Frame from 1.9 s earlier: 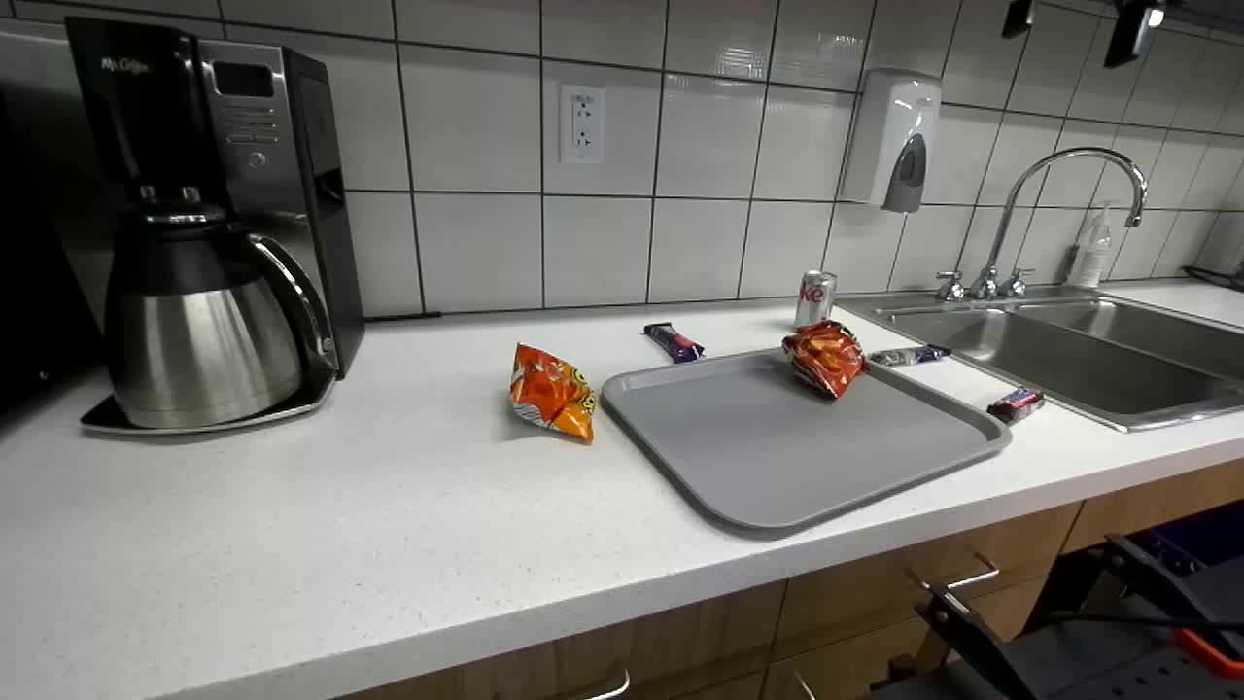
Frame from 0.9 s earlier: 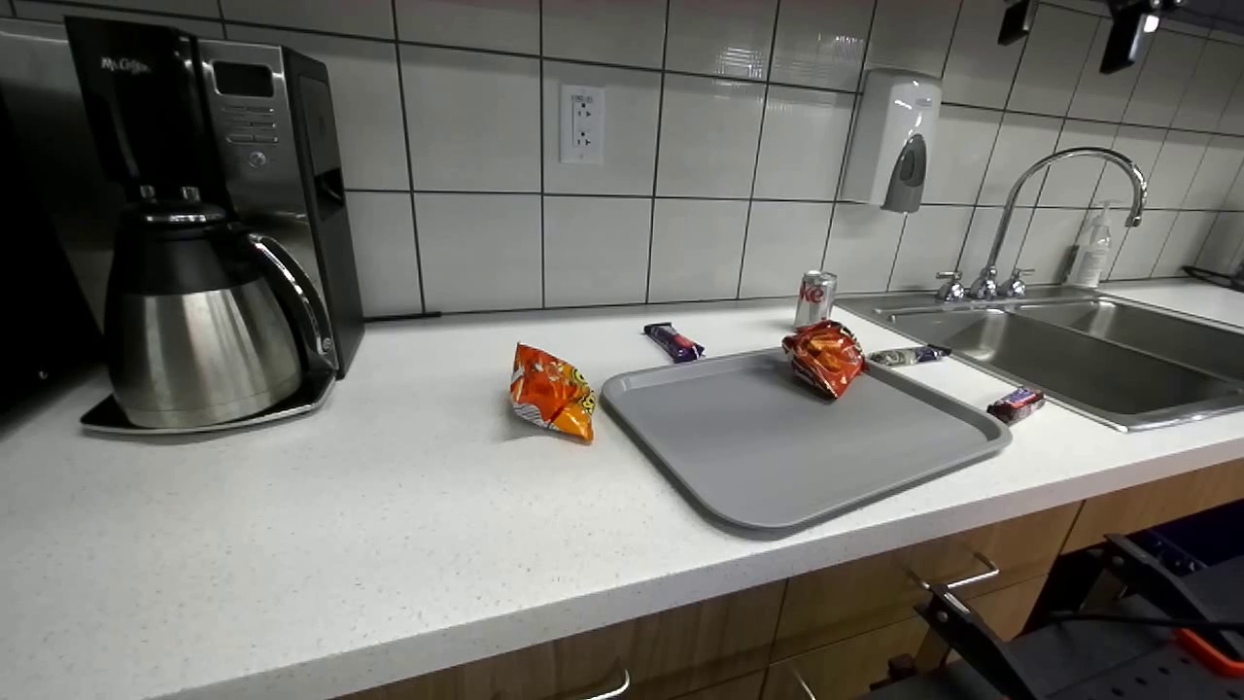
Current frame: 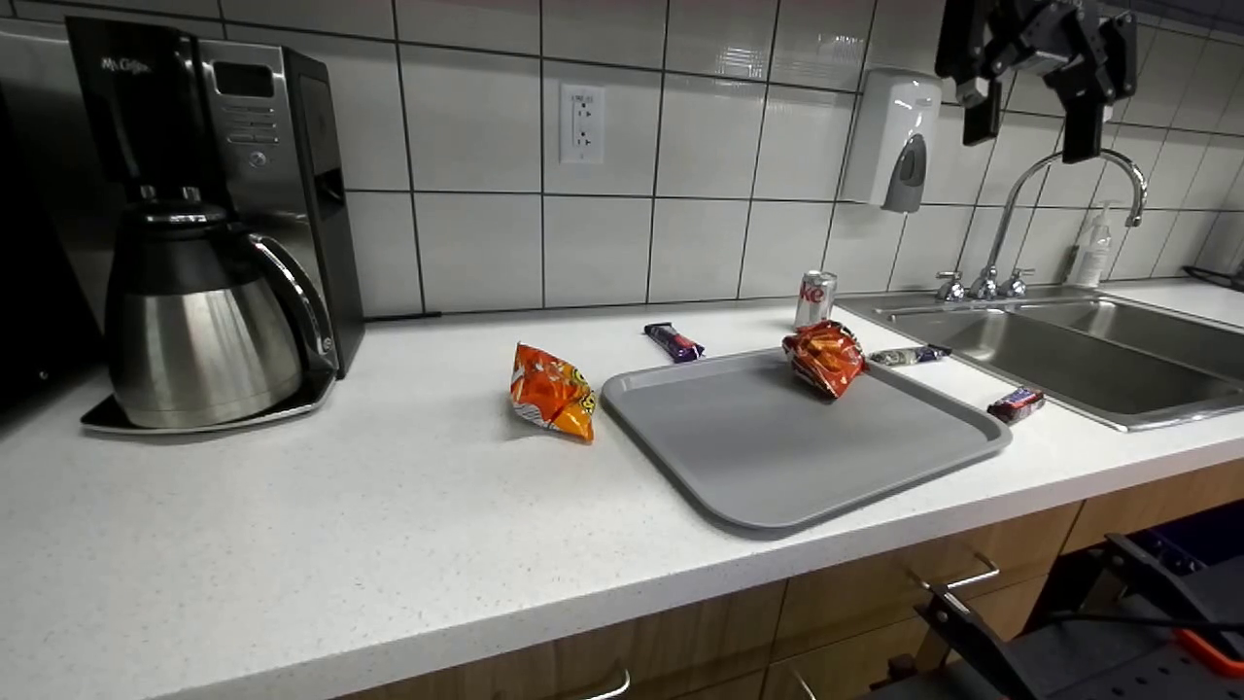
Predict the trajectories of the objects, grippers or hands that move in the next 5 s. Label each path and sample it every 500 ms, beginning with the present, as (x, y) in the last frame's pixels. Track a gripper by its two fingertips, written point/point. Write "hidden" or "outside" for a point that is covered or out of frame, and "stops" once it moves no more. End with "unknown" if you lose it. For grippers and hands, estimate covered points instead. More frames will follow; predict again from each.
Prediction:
gripper: (1072, 162)/(986, 145) (1031, 218)/(950, 211) (984, 254)/(907, 252) (940, 278)/(869, 279) (904, 307)/(835, 309) (858, 307)/(794, 310) (817, 308)/(758, 310) (780, 317)/(724, 319) (756, 325)/(703, 329) (738, 329)/(688, 335) (723, 330)/(673, 335)

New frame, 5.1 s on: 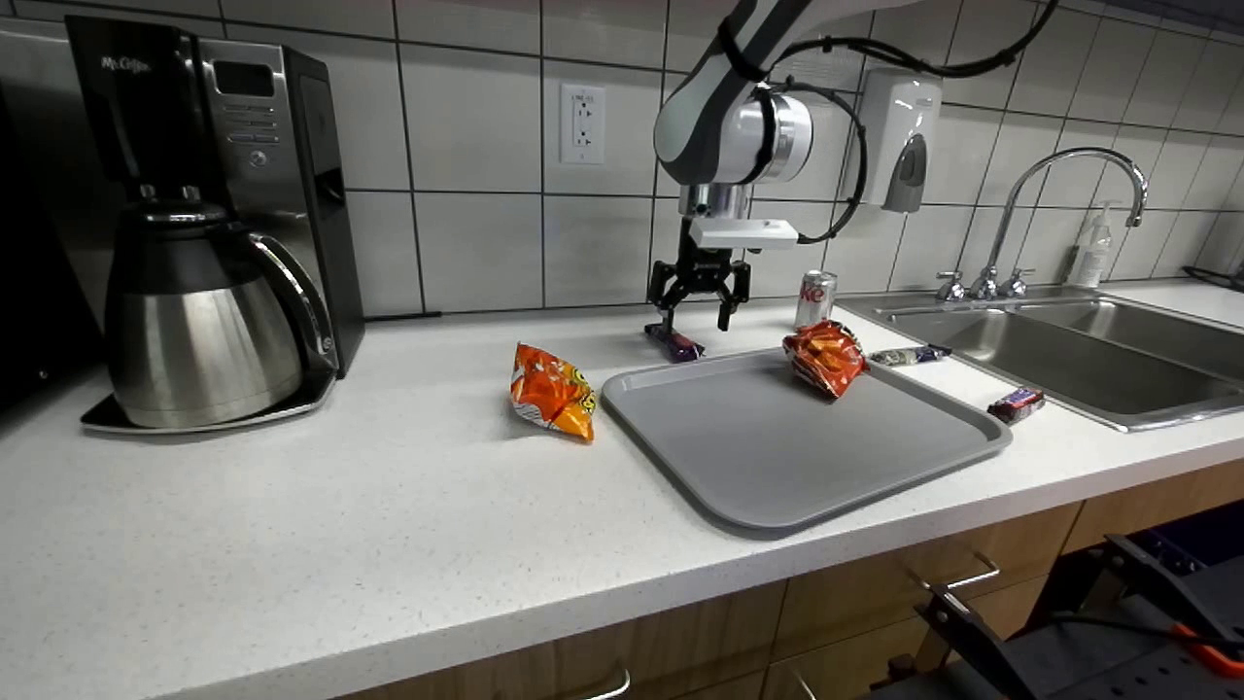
purple and red candy bar: (673, 342) (673, 342) (673, 342) (673, 342) (673, 342) (673, 342) (673, 342) (676, 340) (674, 331) (673, 317) (679, 320)
gripper: (719, 330)/(669, 334) (710, 330)/(660, 334) (709, 330)/(660, 335) (709, 330)/(660, 335) (710, 336)/(660, 341) (708, 342)/(659, 347) (697, 344)/(663, 348) (685, 345)/(673, 347) (682, 335)/(671, 336) (681, 322)/(671, 324) (687, 324)/(677, 326)

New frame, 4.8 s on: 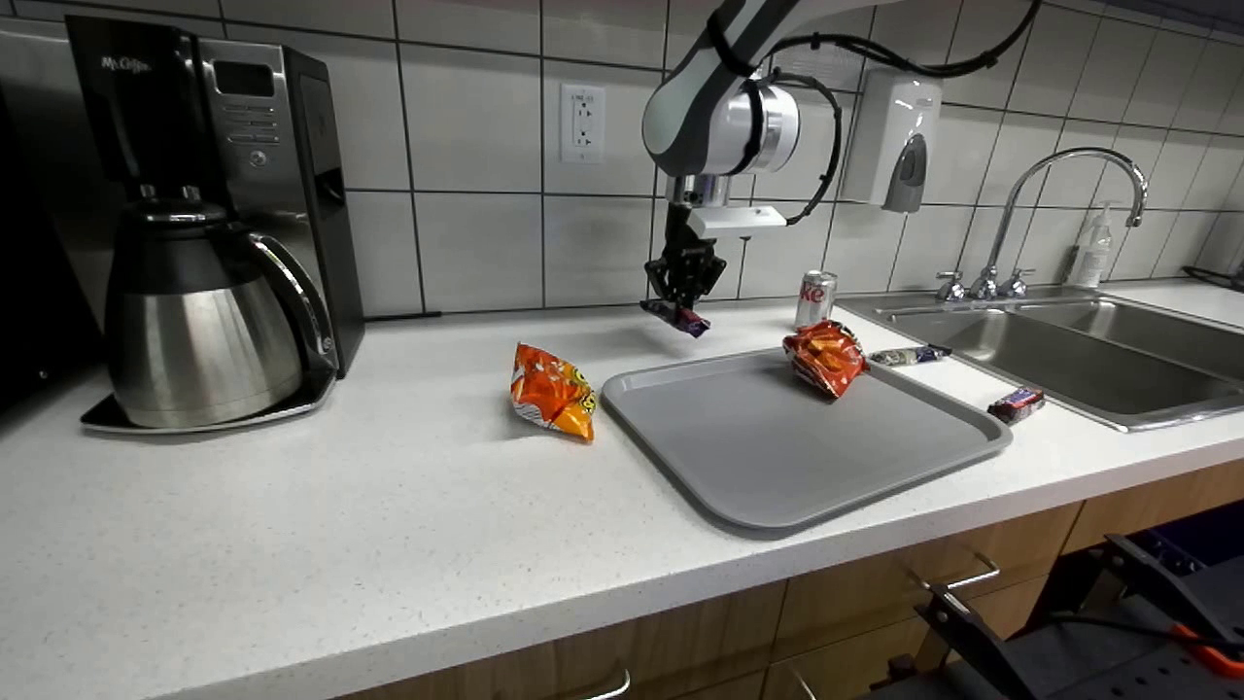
purple and red candy bar: (674, 317) (685, 326) (700, 342) (713, 370) (719, 394) (719, 405) stops
gripper: (684, 321)/(674, 324) (694, 330)/(684, 332) (709, 345)/(698, 348) (724, 372)/(713, 376) (727, 398)/(716, 402) (732, 400)/(713, 408) (747, 381)/(700, 398) (757, 349)/(702, 362) (800, 319)/(740, 326) (856, 305)/(795, 308) (897, 302)/(833, 302)

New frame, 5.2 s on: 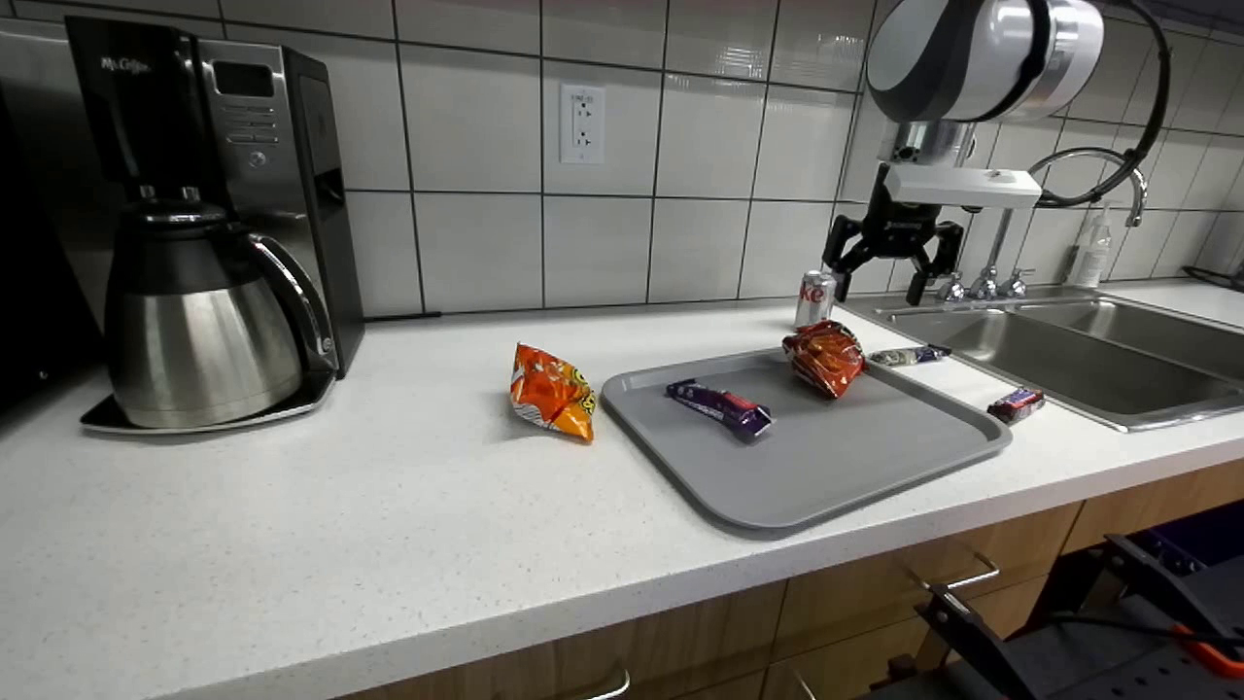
gripper: (908, 303)/(843, 301) (919, 301)/(851, 296) (919, 303)/(851, 298) (916, 300)/(849, 294) (923, 297)/(856, 287) (933, 304)/(868, 290) (929, 318)/(868, 302) (919, 326)/(863, 309) (919, 338)/(867, 321) (925, 348)/(873, 330) (926, 355)/(874, 337)

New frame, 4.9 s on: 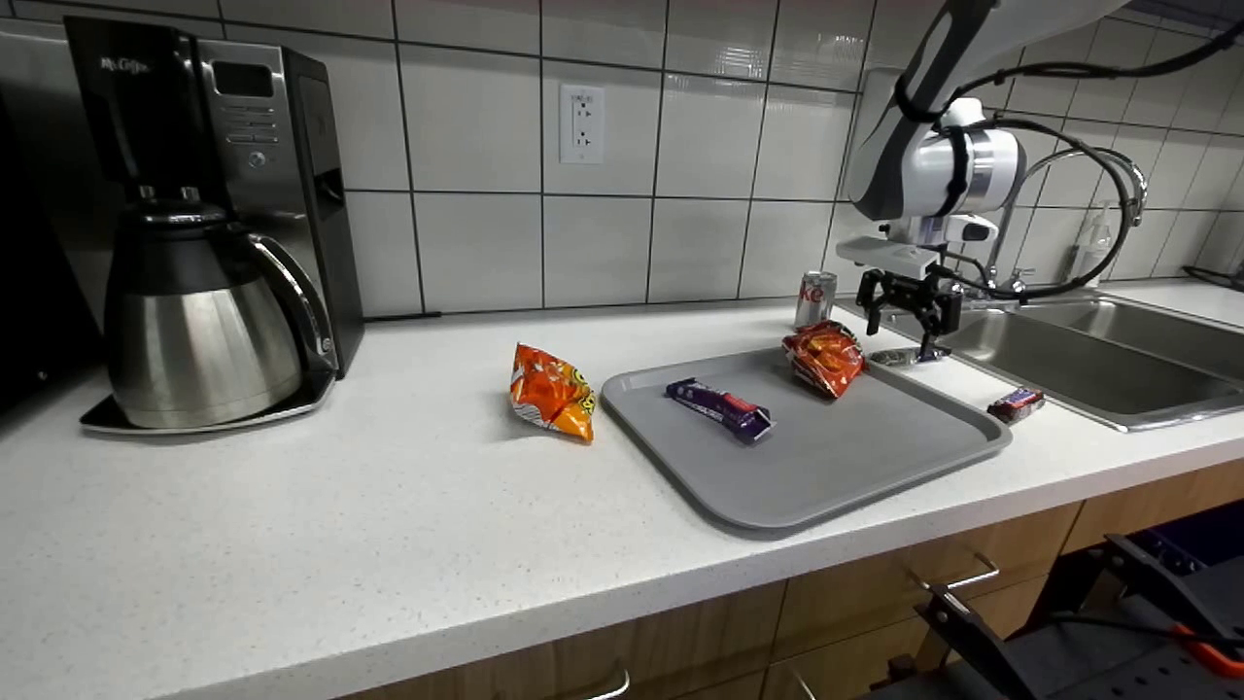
silver and purple snack bar: (908, 356) (908, 356) (905, 354) (902, 351) (900, 345) (904, 327) (910, 322) (907, 334) (893, 353) (879, 372) (874, 383)
gripper: (926, 354)/(874, 336) (926, 357)/(874, 339) (912, 359)/(884, 349) (907, 356)/(890, 350) (906, 348)/(890, 342) (913, 328)/(895, 322) (923, 321)/(903, 316) (919, 335)/(897, 330) (890, 354)/(867, 348) (878, 373)/(855, 367) (884, 384)/(860, 379)

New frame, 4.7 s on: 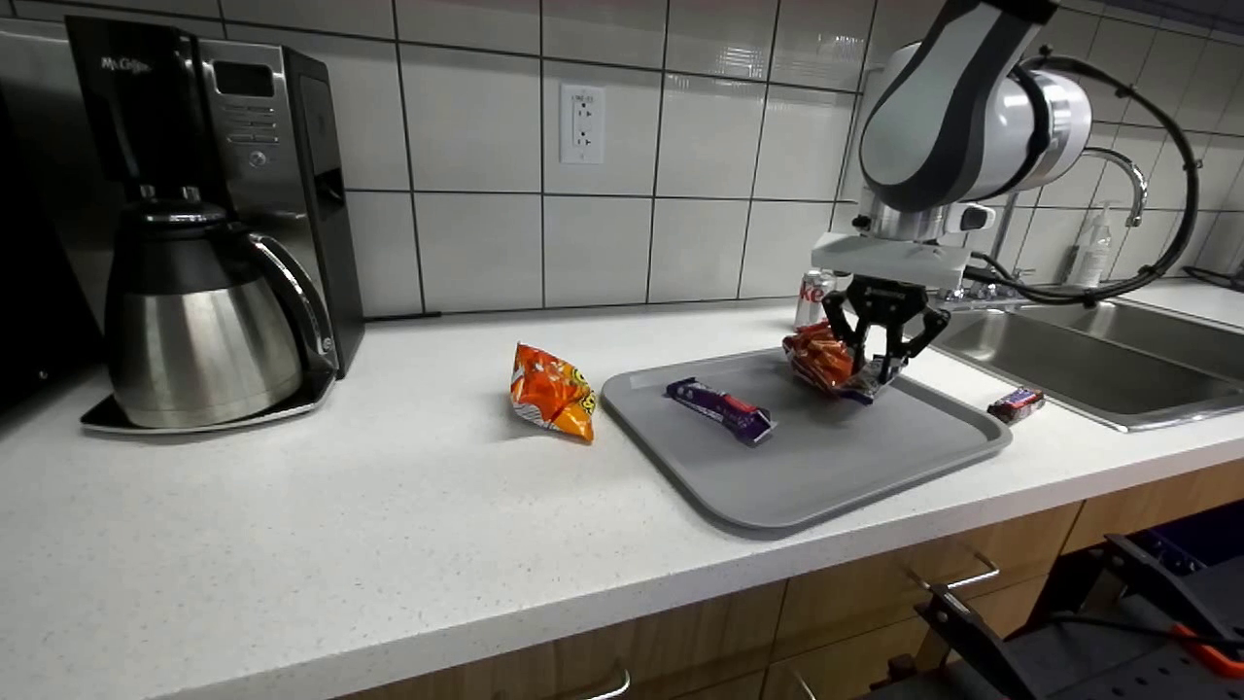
gripper: (882, 380)/(858, 375) (885, 386)/(861, 381) (898, 389)/(866, 381) (925, 380)/(852, 365) (939, 355)/(860, 337) (952, 337)/(874, 317) (952, 338)/(873, 317) (952, 339)/(873, 318) (972, 337)/(893, 316) (1003, 340)/(924, 317) (1028, 346)/(951, 320)

